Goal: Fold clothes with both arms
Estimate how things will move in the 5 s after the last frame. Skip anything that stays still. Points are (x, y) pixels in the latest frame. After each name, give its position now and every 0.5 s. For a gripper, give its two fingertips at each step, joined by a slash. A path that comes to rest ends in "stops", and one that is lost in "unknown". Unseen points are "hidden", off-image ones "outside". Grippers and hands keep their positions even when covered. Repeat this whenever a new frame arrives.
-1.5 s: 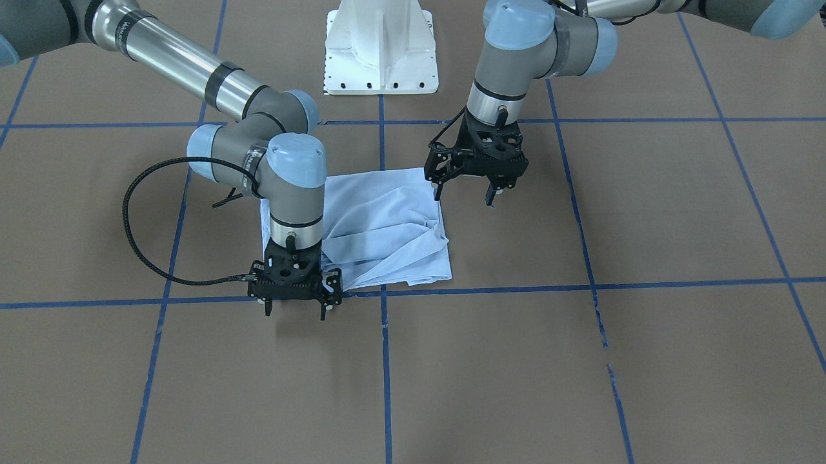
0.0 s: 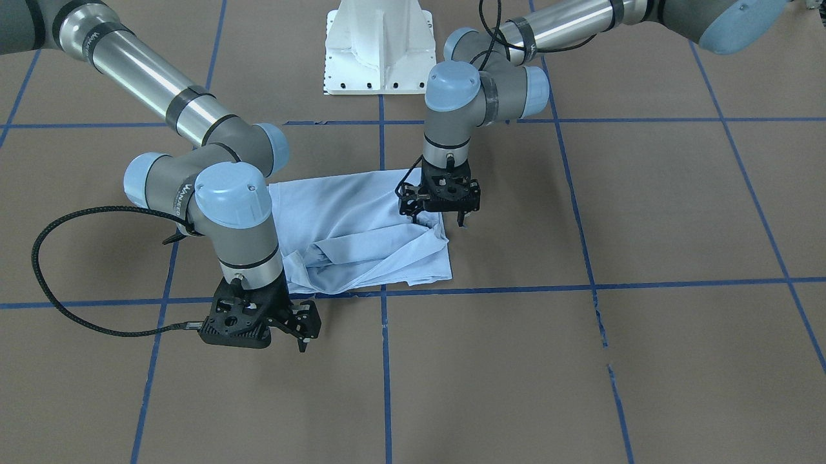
light blue shirt: (356, 232) (362, 239) (367, 247) (372, 253) (372, 253) (372, 253) (372, 253) (372, 253) (365, 258) (360, 263) (357, 265)
robot's left gripper: (457, 225)/(415, 227) (464, 273)/(420, 277) (509, 330)/(461, 332) (507, 312)/(457, 310) (522, 272)/(472, 263) (524, 263)/(474, 253) (527, 264)/(476, 255) stops
robot's right gripper: (302, 348)/(250, 343) (301, 348)/(249, 343) (306, 344)/(253, 340) (314, 329)/(263, 326) (328, 299)/(278, 298) (341, 294)/(295, 293) (333, 294)/(306, 293) (324, 297)/(308, 296) (310, 304)/(310, 304) (291, 316)/(290, 316) (270, 332)/(235, 332)

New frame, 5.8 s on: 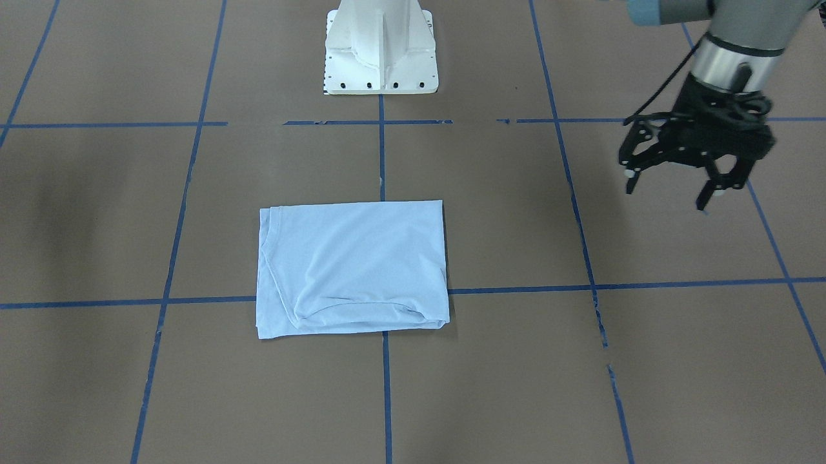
robot's left gripper: (689, 208)/(625, 194) (821, 166)/(758, 153) outside/(817, 125) outside outside outside/(819, 125) stops

